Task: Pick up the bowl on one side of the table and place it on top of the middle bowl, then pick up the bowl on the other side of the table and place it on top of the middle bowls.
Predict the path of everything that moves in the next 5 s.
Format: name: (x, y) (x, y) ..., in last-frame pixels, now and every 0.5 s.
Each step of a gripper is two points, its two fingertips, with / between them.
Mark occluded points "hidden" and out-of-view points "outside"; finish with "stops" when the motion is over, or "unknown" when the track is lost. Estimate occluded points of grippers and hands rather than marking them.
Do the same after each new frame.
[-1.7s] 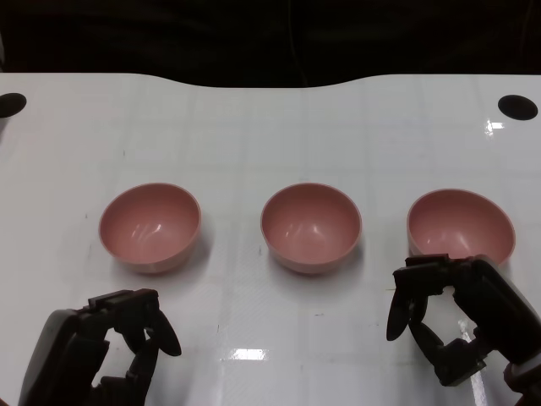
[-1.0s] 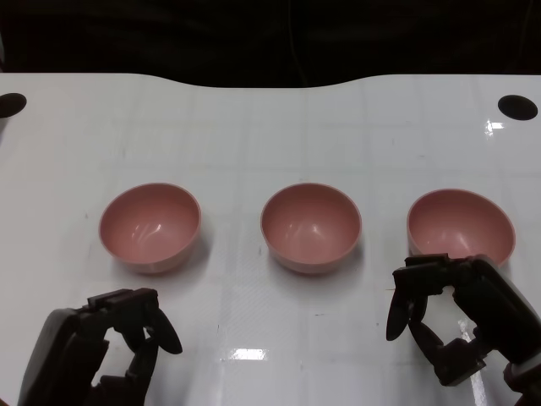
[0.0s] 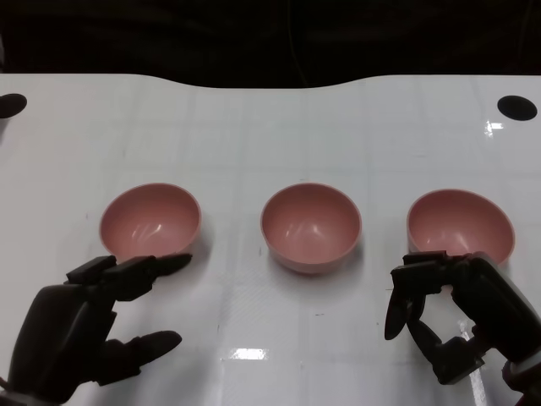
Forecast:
pink bowl: (150, 228) (150, 228) (150, 228) (149, 229) (148, 227) (167, 177) (216, 165) (273, 161) (316, 176) (317, 199) (313, 218)
left gripper: (181, 338)/(192, 256) (178, 317)/(183, 238) (175, 297)/(175, 219) (173, 288)/(176, 229) (172, 280)/(181, 243) (190, 239)/(203, 201) (230, 226)/(244, 189) (279, 222)/(295, 186) (316, 238)/(338, 200) (317, 256)/(342, 218) (318, 267)/(340, 224)
right gripper: (409, 320)/(387, 339) (408, 320)/(386, 340) (407, 321)/(385, 341) (405, 320)/(383, 340) (403, 320)/(380, 340) (402, 321)/(380, 341) (402, 322)/(380, 342) (402, 324)/(380, 344) (401, 327)/(380, 347) stops

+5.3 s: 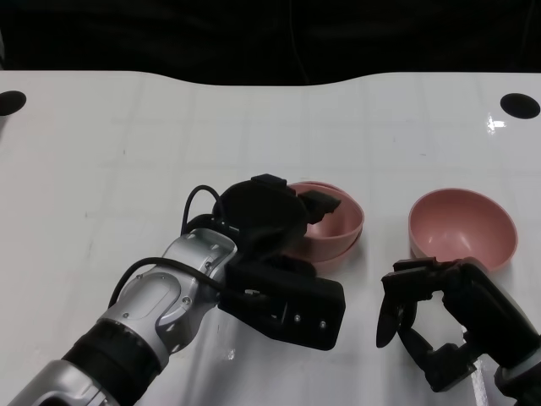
left gripper: (316, 271)/(341, 202) (305, 257)/(328, 161) (275, 268)/(296, 162) (245, 287)/(266, 200) (237, 292)/(258, 218) (210, 305)/(235, 255) (142, 337)/(178, 348) (141, 337)/(174, 351) (140, 337)/(170, 355) (140, 337)/(168, 357) (145, 338)/(171, 359)
right gripper: (400, 328)/(379, 348) (399, 326)/(378, 346) (398, 325)/(377, 345) (398, 323)/(377, 344) (398, 323)/(377, 344) (400, 321)/(378, 341) (404, 315)/(382, 334) (420, 305)/(392, 291) (435, 296)/(402, 247) (450, 287)/(413, 214) (457, 279)/(428, 224)

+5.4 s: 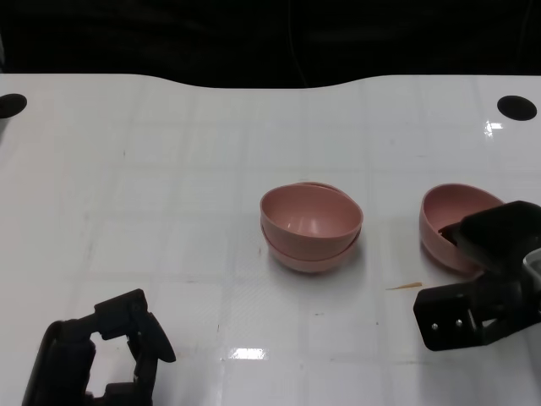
pink bowl: (468, 228) (456, 193) (418, 152) (372, 163) (327, 173) (316, 207) stops
left gripper: (149, 338)/(174, 361) (149, 338)/(174, 361) (150, 340)/(176, 363) (152, 340)/(178, 362) (155, 339)/(180, 361) stops
right gripper: (463, 272)/(440, 233) (445, 246)/(421, 210) (405, 211)/(388, 177) (371, 216)/(351, 182) (337, 222)/(315, 188) (325, 230)/(287, 190) (324, 223)/(285, 162) (336, 237)/(296, 175) (360, 270)/(325, 227) (391, 303)/(361, 291) (416, 324)/(388, 340)

